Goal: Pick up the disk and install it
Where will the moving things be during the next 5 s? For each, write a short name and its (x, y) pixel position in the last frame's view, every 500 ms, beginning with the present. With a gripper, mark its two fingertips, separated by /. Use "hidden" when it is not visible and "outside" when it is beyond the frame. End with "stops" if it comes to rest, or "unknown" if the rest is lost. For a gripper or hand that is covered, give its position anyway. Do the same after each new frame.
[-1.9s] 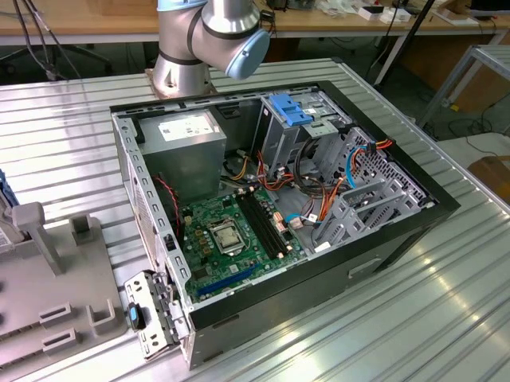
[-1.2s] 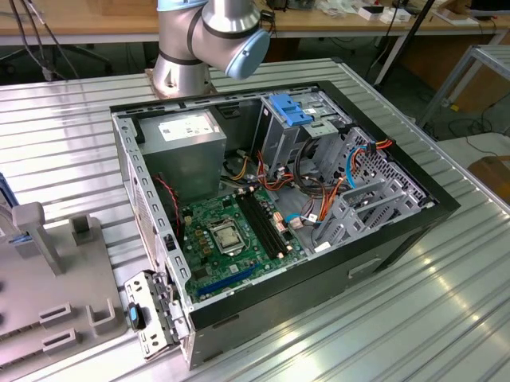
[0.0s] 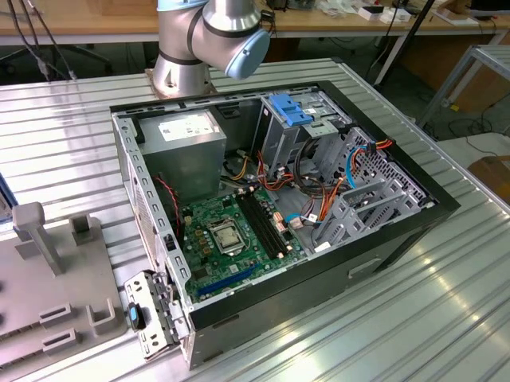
hard disk in blue caddy: (4, 199) (3, 194) (2, 190) (1, 185) hidden hidden (3, 131) (8, 101) (13, 87) (18, 84) (24, 84)

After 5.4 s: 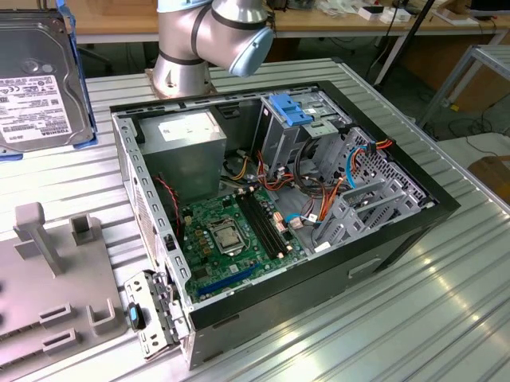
hard disk in blue caddy: (29, 84) (45, 83) (65, 82) (86, 80) (106, 78) (124, 77) (143, 75) (159, 76) (174, 78) (189, 79) (207, 81)
gripper: outside outside (27, 41)/(29, 57) (51, 40)/(55, 55) (72, 39)/(76, 53) (93, 37)/(98, 51) (115, 36)/(121, 50) (139, 35)/(146, 48) (157, 37)/(164, 50) (165, 42)/(173, 55) (176, 47)/(184, 60)

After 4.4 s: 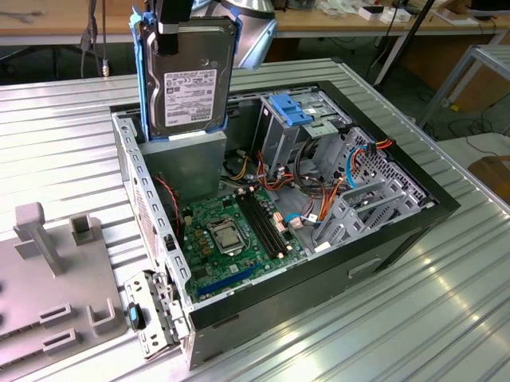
hard disk in blue caddy: (186, 79) (203, 81) (221, 83) (237, 88) (253, 94) (262, 98) (266, 98) (270, 99) (275, 100) (281, 102) (288, 104)
gripper: (164, 41)/(171, 54) (172, 47)/(180, 59) (197, 47)/(205, 59) (213, 50)/(223, 63) (228, 57)/(238, 70) (247, 62)/(258, 74) (258, 64)/(269, 77) (260, 64)/(271, 77) (260, 64)/(272, 77) (260, 64)/(272, 77) (266, 69)/(278, 82)

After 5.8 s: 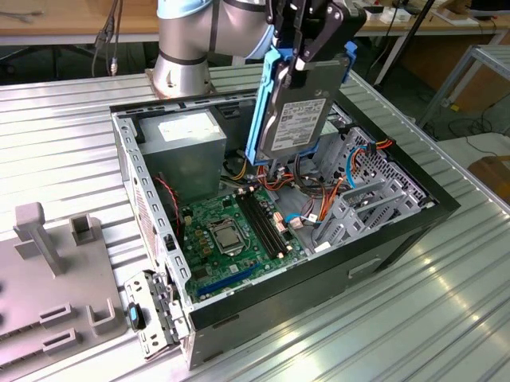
hard disk in blue caddy: (298, 107) (312, 116) (326, 124) (338, 131) (346, 133) (355, 133) (369, 132) (379, 135) (387, 138) (394, 141) (398, 144)
gripper: (287, 73)/(299, 86) (304, 82)/(317, 96) (317, 89)/(331, 103) (329, 96)/(343, 110) (339, 100)/(353, 114) (349, 100)/(364, 114) (366, 99)/(381, 112) (378, 102)/(393, 115) (391, 108)/(407, 121) (397, 109)/(413, 122) (402, 113)/(418, 127)

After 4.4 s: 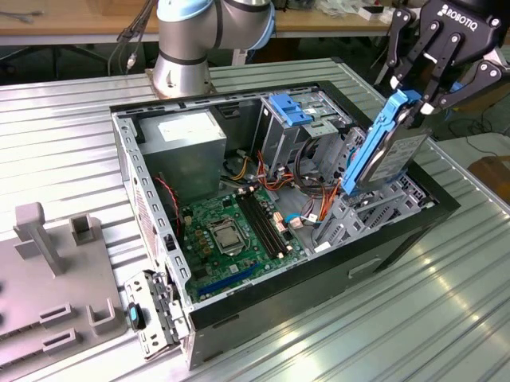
hard disk in blue caddy: (394, 141) (398, 144) (400, 146) (399, 147) (398, 149) (397, 151) (397, 152) (396, 154) stops
gripper: (396, 109)/(412, 122) (401, 112)/(417, 126) (402, 113)/(418, 127) (401, 115)/(418, 129) (400, 117)/(416, 131) (400, 119)/(416, 132) (399, 121)/(415, 134) (398, 123)/(414, 136) stops

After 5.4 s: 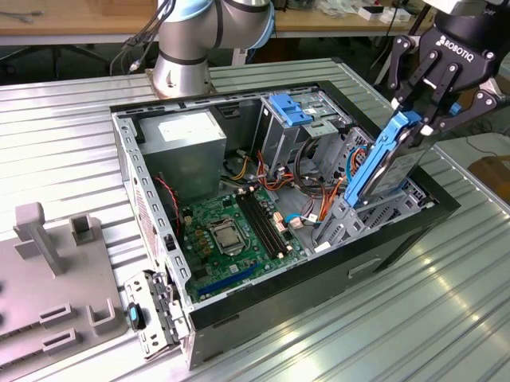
gripper: (397, 127)/(413, 140) (396, 128)/(412, 142) (395, 130)/(411, 143) (394, 132)/(409, 146) (393, 134)/(408, 147) (393, 133)/(408, 146) (394, 131)/(408, 145) (394, 131)/(408, 145) (393, 132)/(408, 145) stops

